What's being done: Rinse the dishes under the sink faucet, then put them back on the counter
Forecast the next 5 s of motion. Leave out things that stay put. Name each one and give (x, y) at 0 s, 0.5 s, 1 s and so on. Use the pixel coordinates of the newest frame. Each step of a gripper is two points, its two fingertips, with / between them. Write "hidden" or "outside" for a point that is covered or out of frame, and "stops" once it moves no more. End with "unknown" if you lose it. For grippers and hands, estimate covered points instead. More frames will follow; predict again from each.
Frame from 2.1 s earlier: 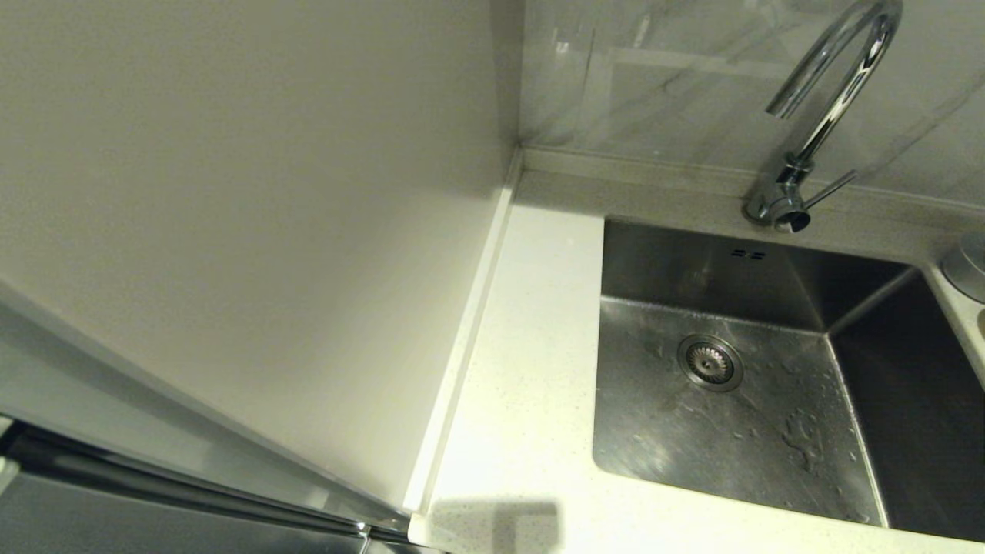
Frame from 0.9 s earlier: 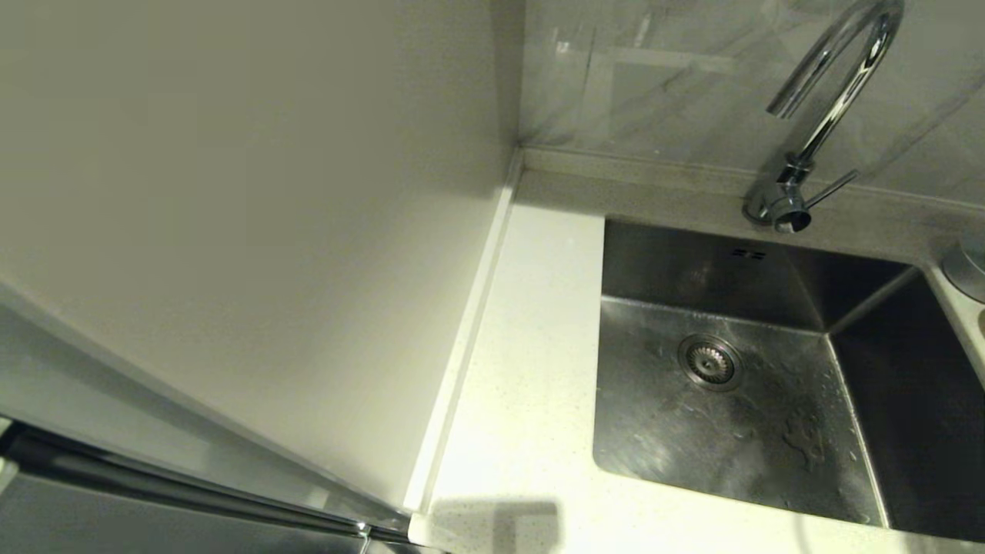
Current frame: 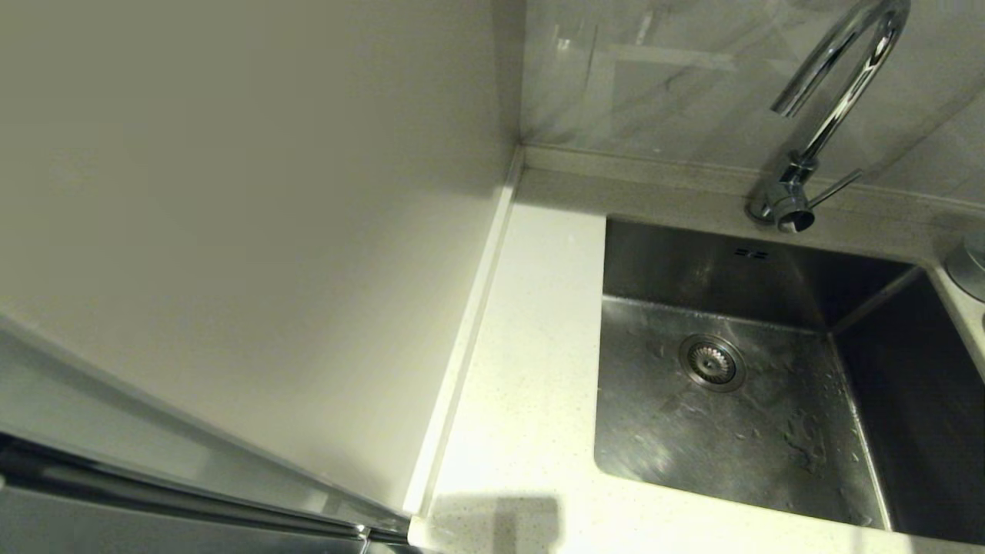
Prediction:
robot's right gripper: outside outside outside outside outside outside (949, 284)/outside (931, 282)/outside (955, 277)/(956, 277) (950, 263)/(951, 262) (973, 249)/(975, 249)

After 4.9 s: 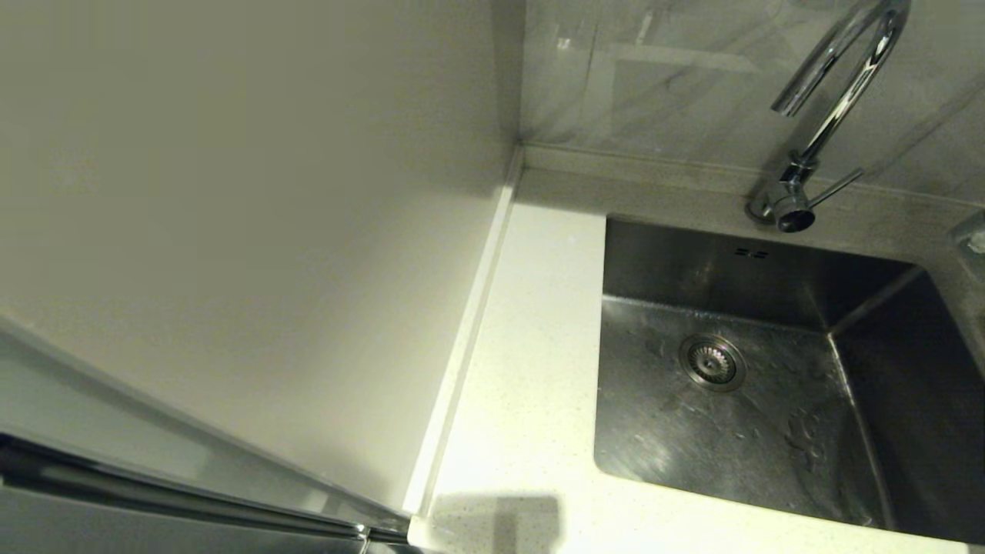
gray-blue bowl: (983, 251) (983, 265) (968, 336) (928, 398) (871, 398) (855, 350) (823, 362) (805, 354) (796, 361) stops
robot's right gripper: (969, 249)/(970, 249) (976, 263)/(977, 263) (955, 330)/(956, 330) (909, 413)/(910, 412) (843, 424)/(844, 423) (824, 383)/(825, 381) (795, 390)/(796, 389) (776, 376)/(777, 375) (772, 376)/(780, 369) (754, 381)/(785, 360) (819, 355)/(873, 336)

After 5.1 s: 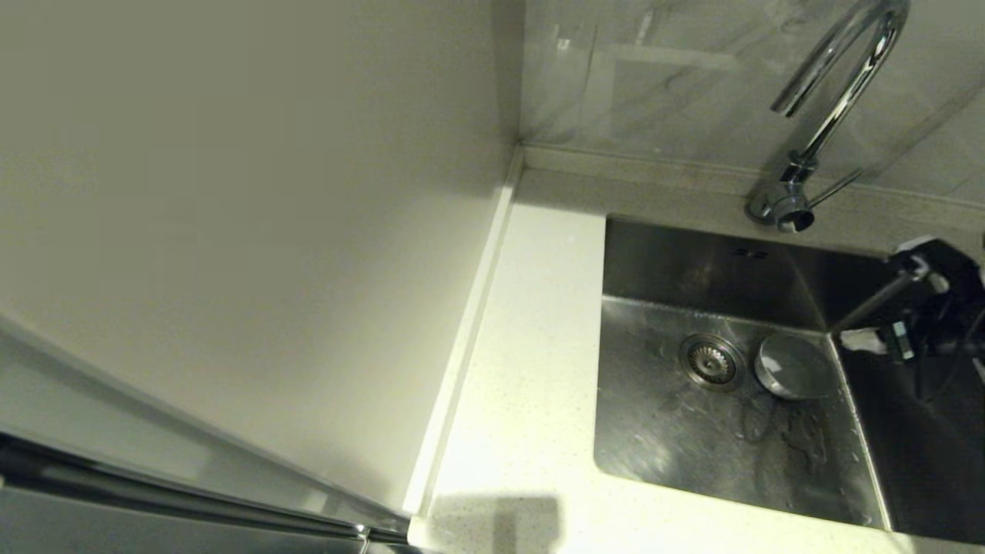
yellow bowl: hidden hidden hidden hidden hidden hidden hidden hidden hidden (913, 399) (860, 394)
robot's right gripper: (839, 345)/(896, 328) outside outside outside outside (979, 365)/outside (967, 363)/outside outside (975, 344)/(977, 343) (919, 412)/(920, 411) (843, 437)/(844, 435)

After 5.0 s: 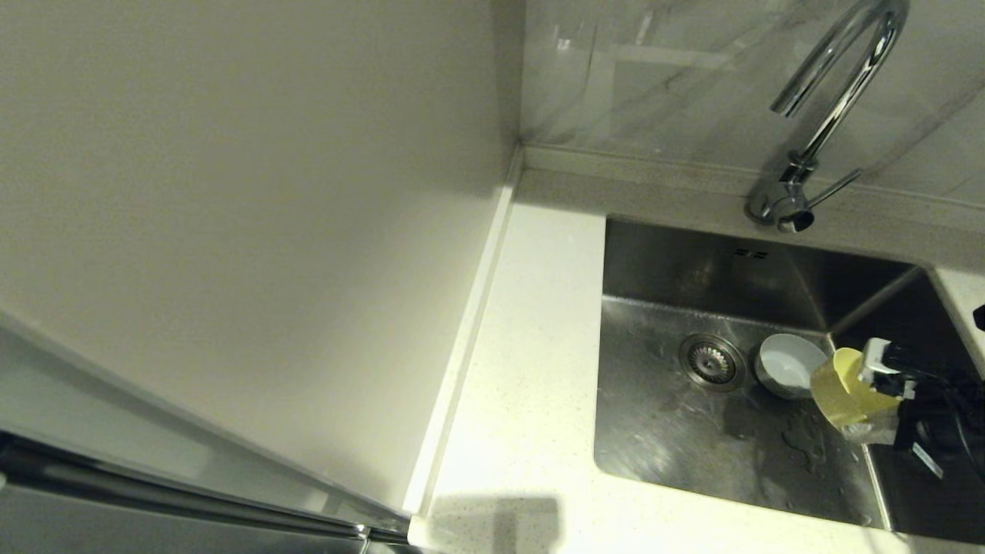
yellow bowl: (860, 394) (832, 389) (803, 412) (776, 403) (753, 391) (758, 368) (756, 363) (767, 372) (774, 394) (762, 400) (749, 386)
robot's right gripper: (843, 437)/(844, 435) (817, 430)/(818, 428) (793, 453)/(794, 451) (756, 454)/(757, 452) (737, 426)/(738, 424) (737, 400)/(738, 399) (733, 392)/(734, 391) (742, 398)/(743, 397) (758, 430)/(759, 429) (745, 437)/(746, 435) (731, 419)/(732, 418)

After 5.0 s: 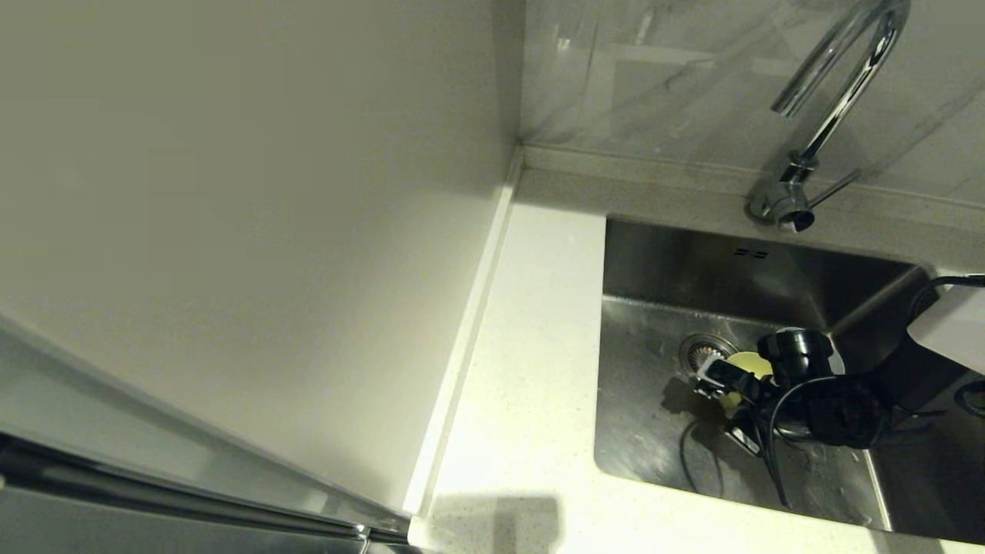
robot's right gripper: (731, 419)/(732, 418) (721, 425)/(738, 402) (750, 392)/(789, 361) (912, 326)/outside outside outside outside outside outside outside outside

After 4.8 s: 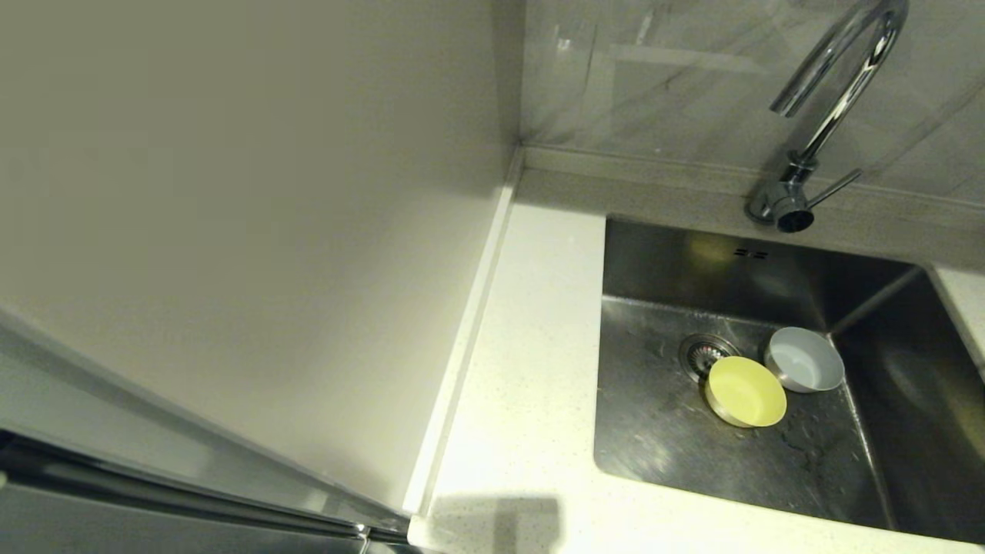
pink bowl: hidden hidden hidden hidden (945, 382) (885, 386) (884, 400) (883, 415) (874, 431) (866, 435) (863, 435)
robot's right gripper: outside outside outside outside (921, 406)/(922, 405) (867, 405)/(868, 404) (851, 420)/(852, 419) (861, 444)/(863, 443) (853, 461)/(854, 460) (844, 464)/(845, 463) (842, 463)/(843, 462)

